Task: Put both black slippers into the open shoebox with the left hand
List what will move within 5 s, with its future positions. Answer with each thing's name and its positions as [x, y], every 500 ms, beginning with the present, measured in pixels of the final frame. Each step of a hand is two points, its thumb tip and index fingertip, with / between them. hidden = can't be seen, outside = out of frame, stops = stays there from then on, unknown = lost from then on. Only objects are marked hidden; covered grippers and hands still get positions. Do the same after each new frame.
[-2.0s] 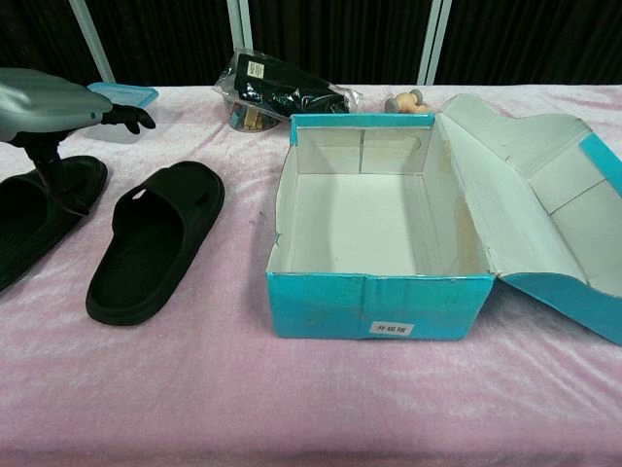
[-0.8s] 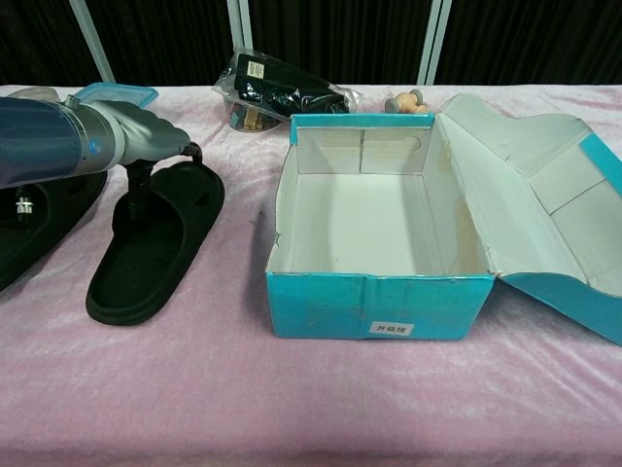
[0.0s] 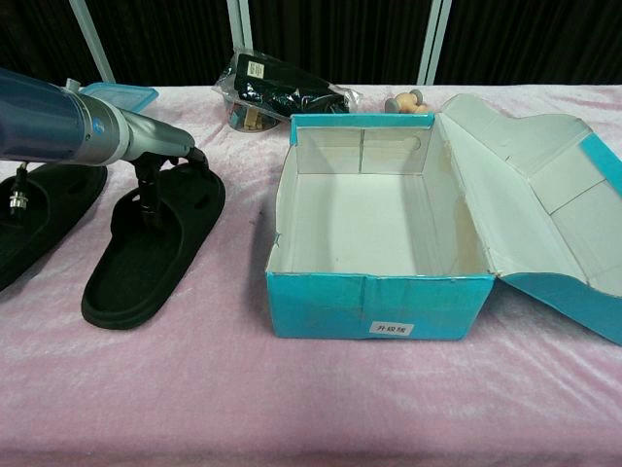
black slipper: [155, 243] [153, 247] [160, 238] [167, 173] [285, 90] [398, 119] [421, 156] [419, 180] [419, 182] [420, 184] [416, 193]
five-fingered robot hand: [155, 230]/[207, 175] [142, 230]/[191, 175] [154, 202]/[188, 161] [149, 130]/[176, 90] [255, 51]/[272, 5] [363, 87]/[377, 26] [386, 133]/[397, 76] [377, 178]/[393, 117] [379, 185]/[396, 116] [382, 190]/[398, 116] [378, 199]/[396, 126]

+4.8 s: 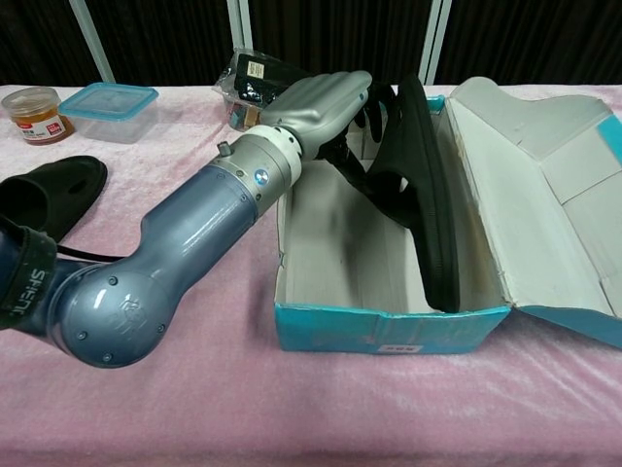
black slipper: [418, 190] [413, 197] [394, 207] stops
five-fingered robot hand: [381, 197]/[397, 125] [374, 202]/[395, 128] [357, 213]/[385, 144] [341, 200]/[377, 103] [347, 167]/[386, 84] [387, 165]/[419, 116] [403, 191]/[429, 140] [388, 172]/[400, 83] [237, 177]/[254, 73] [63, 213]/[91, 128] [13, 215]/[53, 139]

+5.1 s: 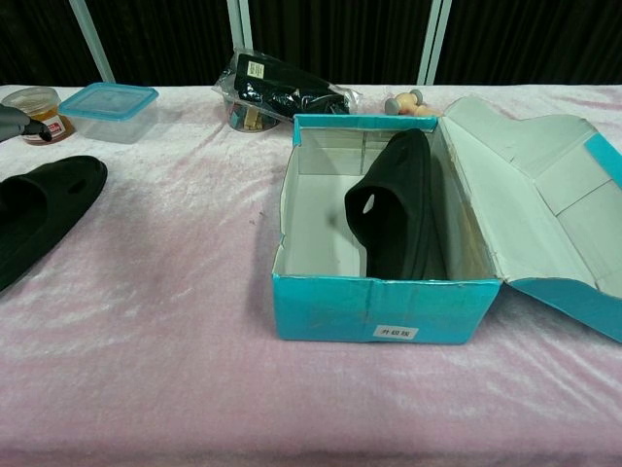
black slipper: [31, 222] [31, 222] [33, 225] [30, 228] [30, 231] [27, 234] [22, 239] [22, 247] [88, 173] [179, 95] [293, 113]
five-fingered robot hand: [5, 214]/[49, 139] [26, 215]/[67, 152] [48, 223]/[90, 164] [35, 221]/[76, 166] [42, 224]/[80, 169] [42, 223]/[80, 170] [26, 225]/[64, 174] [27, 216]/[55, 179] [74, 134]/[99, 97] [154, 57]/[178, 12] [261, 68]/[278, 18]

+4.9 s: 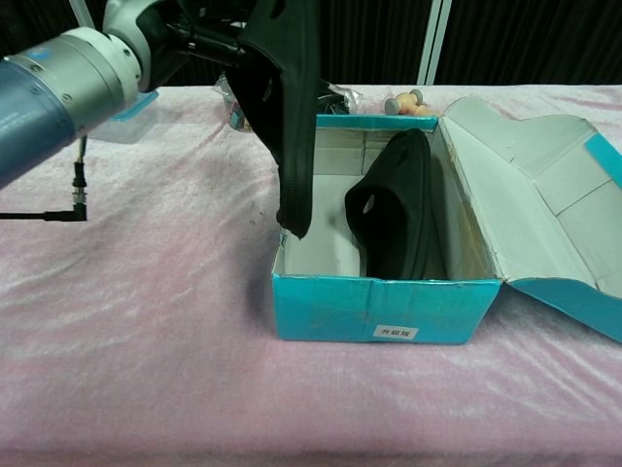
black slipper: [394, 211] [405, 219] [410, 225] stops
black slipper: [283, 105] [332, 144] [335, 164] [326, 177] [331, 191] [331, 210] [330, 221] stops
five-fingered robot hand: [251, 58]/[268, 10] [303, 108]/[318, 50] [311, 133]/[327, 73] [307, 152]/[328, 87] [316, 172]/[341, 100] [306, 190]/[326, 106] [307, 167]/[321, 102] [328, 139]/[336, 116] [343, 191]/[345, 159] [286, 95]/[284, 38] outside

